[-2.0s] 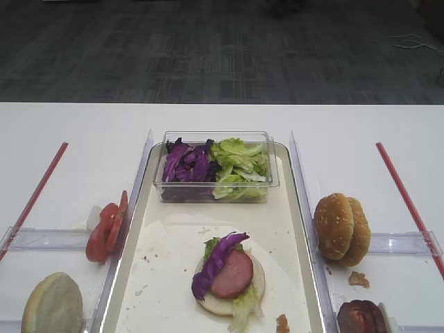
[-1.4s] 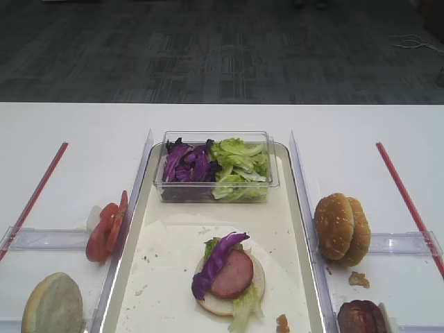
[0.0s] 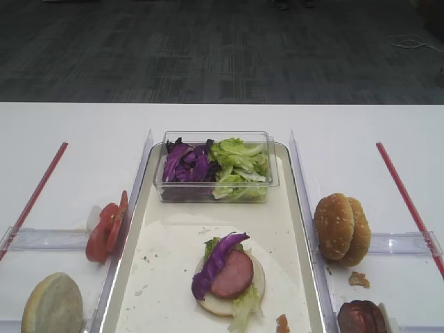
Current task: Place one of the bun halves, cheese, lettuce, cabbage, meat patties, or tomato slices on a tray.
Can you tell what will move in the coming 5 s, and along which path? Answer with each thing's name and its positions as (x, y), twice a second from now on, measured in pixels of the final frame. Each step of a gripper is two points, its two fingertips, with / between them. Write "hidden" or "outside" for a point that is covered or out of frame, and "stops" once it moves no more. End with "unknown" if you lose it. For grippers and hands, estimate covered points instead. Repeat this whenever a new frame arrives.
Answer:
robot's right gripper: outside outside outside (443, 133)/outside (435, 137)/outside (366, 172)/(425, 175) (322, 190)/(375, 193) (307, 201)/(356, 205) (294, 208)/(340, 214) (289, 213)/(332, 218) (291, 219)/(330, 224)

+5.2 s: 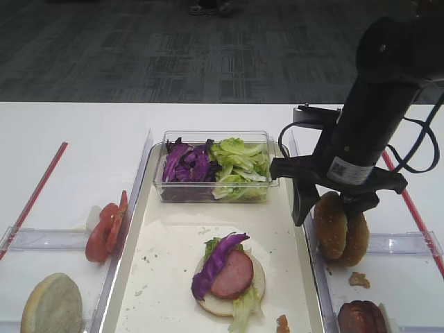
sesame bun top: (330, 225) (327, 227) (327, 227) (328, 228) (325, 226) (311, 218) (289, 211) (263, 204) (228, 220) (216, 230) (220, 237)
sesame bun top: (350, 232) (351, 232) (351, 232) (353, 233) (355, 232) (346, 233) (333, 241) (334, 245) stops
robot's right gripper: (299, 221)/(329, 224) (309, 222)/(326, 223) (313, 224)/(323, 224) (314, 226)/(324, 227) (313, 221)/(322, 222) (295, 210)/(304, 212) (274, 204)/(282, 206) (253, 196)/(260, 199) (219, 210)/(225, 214) (209, 219)/(214, 224) (216, 237)/(220, 241)

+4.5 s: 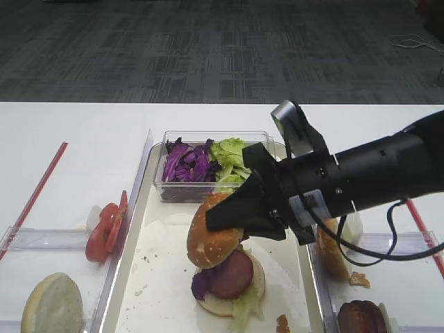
sesame bun top: (215, 230) (221, 238) (226, 245) (226, 261) (226, 264) (228, 266) (230, 268) (233, 266) (235, 267) (237, 267) (239, 268)
robot's right gripper: (210, 220)/(214, 224) (216, 237)/(221, 241) (221, 238)/(225, 241) (220, 256)/(224, 260) (222, 256)/(226, 260) (221, 254)/(230, 261) (215, 246)/(232, 260) (219, 254)/(240, 266) (228, 253)/(250, 261) (238, 249)/(262, 255) (242, 235)/(267, 240)

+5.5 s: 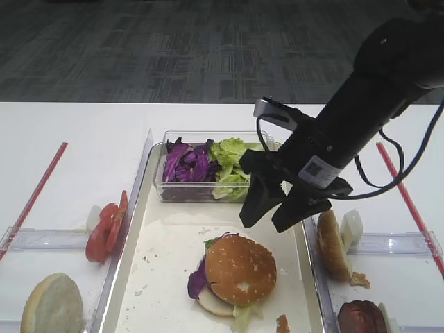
robot's right gripper: (247, 222)/(272, 226) (266, 189)/(294, 191) (285, 158)/(314, 158) (299, 158)/(329, 156) (361, 133)/(392, 134) (397, 114)/(430, 115) (419, 93)/outside outside outside outside outside

